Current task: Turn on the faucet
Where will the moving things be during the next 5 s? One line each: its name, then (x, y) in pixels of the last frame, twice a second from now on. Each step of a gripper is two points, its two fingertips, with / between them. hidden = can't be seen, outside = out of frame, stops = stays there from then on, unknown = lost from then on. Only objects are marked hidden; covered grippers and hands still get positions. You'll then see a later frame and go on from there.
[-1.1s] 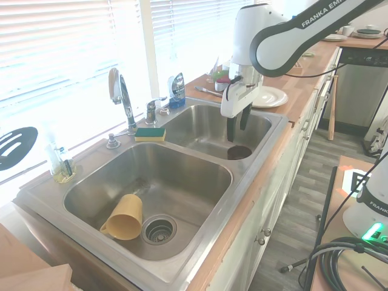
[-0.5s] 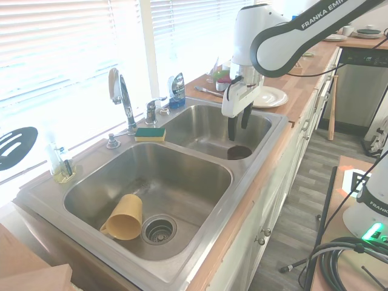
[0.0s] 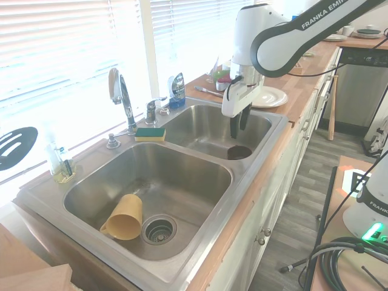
chrome faucet handle: (154, 102) (154, 102) (154, 102) (154, 102) (154, 102) (151, 101) (149, 99) stops
gripper: (244, 129)/(236, 138) (242, 131)/(238, 135) (222, 123)/(221, 124) (197, 116)/(197, 116) (176, 111)/(176, 111) (163, 105)/(163, 105) (152, 96)/(152, 96) (152, 90)/(152, 90) (173, 109)/(173, 109) (193, 109)/(193, 109) (209, 113)/(209, 113)

